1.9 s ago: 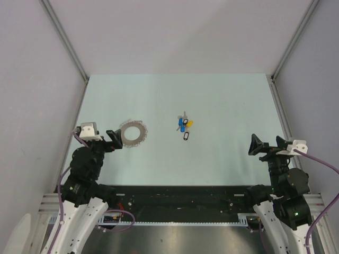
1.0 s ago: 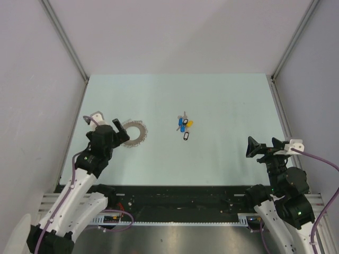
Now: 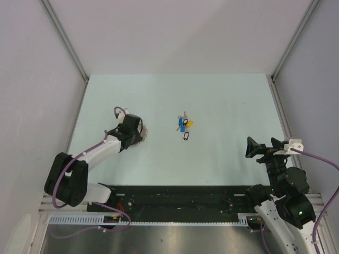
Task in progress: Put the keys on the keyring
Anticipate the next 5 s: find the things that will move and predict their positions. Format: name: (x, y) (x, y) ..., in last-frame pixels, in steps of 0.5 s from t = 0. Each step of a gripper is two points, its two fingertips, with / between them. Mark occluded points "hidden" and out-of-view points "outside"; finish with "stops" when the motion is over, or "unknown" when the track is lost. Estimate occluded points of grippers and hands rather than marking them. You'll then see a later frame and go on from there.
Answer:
metal disc with keyrings: (132, 133) (132, 133) hidden hidden (179, 151) (175, 153) (163, 163) (155, 171) (155, 171) (161, 164) (173, 152)
robot's left gripper: (135, 138)/(138, 137) (138, 140)/(139, 140) (140, 132)/(140, 132) (159, 128)/(159, 128) (180, 139)/(180, 139) (176, 144)/(176, 144) (174, 140)/(174, 140) (169, 137)/(173, 139) (151, 155)/(162, 157) (162, 159)/(173, 160) (177, 141)/(189, 144)
robot's right gripper: (249, 137)/(271, 137) (249, 137)/(271, 137) (248, 137)/(270, 137) (246, 138)/(268, 137) (245, 138)/(267, 137) (225, 136)/(243, 134) (202, 134)/(215, 126) (190, 140)/(200, 128) (190, 142)/(201, 132) (194, 140)/(206, 131) (199, 139)/(213, 131)

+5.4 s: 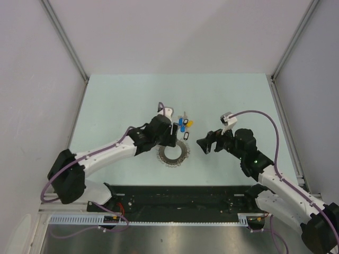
metal disc with keyrings: (173, 152) (173, 152) (173, 152) (173, 152) (173, 151) (172, 149) (174, 143) (181, 138) (184, 143) (173, 153) (176, 153)
robot's left gripper: (164, 137)/(176, 139) (157, 158)/(162, 158) (161, 161)/(164, 161) (163, 162)/(165, 162) (164, 162)/(165, 162) (164, 155)/(164, 155) (167, 137)/(167, 137) (174, 137)/(174, 137) (177, 138)/(177, 138) (179, 140)/(179, 140) (179, 141)/(179, 141)
robot's right gripper: (197, 141)/(211, 134) (197, 143)/(211, 136) (197, 143)/(211, 136) (197, 144)/(211, 137) (197, 144)/(211, 138) (194, 146)/(207, 138) (188, 148)/(198, 136) (183, 149)/(189, 134) (182, 147)/(185, 134) (181, 144)/(183, 131) (181, 140)/(181, 136)

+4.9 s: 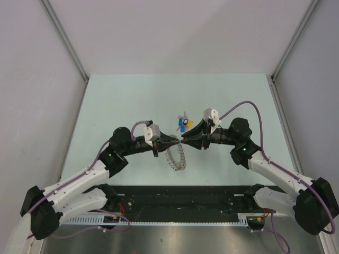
metal disc with keyrings: (175, 153) (180, 151) (179, 152) (180, 151) (186, 147) (183, 145) (172, 145) stops
robot's left gripper: (179, 141)/(179, 141) (179, 141)/(179, 141) (180, 141)/(180, 141) (179, 140)/(180, 142) (173, 128)/(179, 139) (142, 121)/(157, 132) (130, 122)/(147, 130) (131, 125)/(149, 132) (141, 135)/(157, 141) (148, 143)/(161, 146) (155, 145)/(161, 146)
robot's right gripper: (181, 140)/(181, 135) (180, 141)/(180, 139) (179, 141)/(179, 141) (181, 142)/(181, 142) (190, 135)/(190, 135) (183, 140)/(183, 140) (167, 156)/(167, 156) (173, 150)/(175, 146) (188, 137)/(199, 133) (191, 136)/(205, 134) (193, 135)/(208, 134)

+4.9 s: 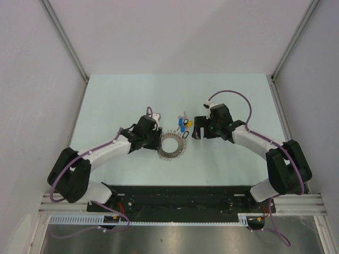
metal disc with keyrings: (170, 145) (170, 145) (170, 145) (178, 146) stops
robot's left gripper: (154, 144)/(161, 145) (154, 145)/(158, 146) (157, 147)/(157, 147) (167, 148)/(167, 148) (158, 151)/(163, 151) (158, 148)/(162, 148) (162, 152)/(164, 152) (161, 155)/(163, 155) (160, 151)/(164, 151) (161, 153)/(164, 153) (163, 156)/(169, 156)

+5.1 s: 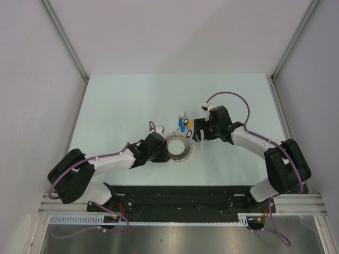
robot's left gripper: (164, 157)/(169, 157) (170, 155)/(176, 156) (161, 154)/(172, 154) (161, 157)/(173, 158) (164, 158)/(175, 158) (167, 156)/(178, 156) (165, 153)/(169, 154) (165, 154)/(167, 154) (164, 155)/(167, 155) (165, 155)/(166, 155) (164, 153)/(164, 153)

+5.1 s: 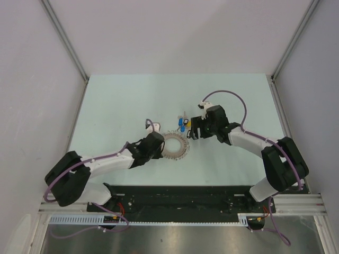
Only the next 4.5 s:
metal disc with keyrings: (173, 145) (171, 145) (171, 144) (170, 143) (167, 143) (165, 143) stops
key with black tag: (189, 133) (189, 133) (189, 133) (197, 136) (212, 145) (207, 153) (194, 158) stops
robot's left gripper: (160, 151)/(160, 151) (156, 150)/(156, 150) (158, 148)/(158, 148) (156, 145)/(156, 145) (153, 144)/(153, 144) (152, 144)/(152, 144) stops
robot's right gripper: (191, 134)/(203, 131) (190, 133)/(195, 132) (191, 129)/(192, 129) (195, 133)/(195, 133) (221, 138)/(221, 138) (204, 147)/(204, 147) (188, 154)/(190, 152) (184, 149)/(188, 145) (192, 152)/(197, 151) (190, 153)/(192, 152)

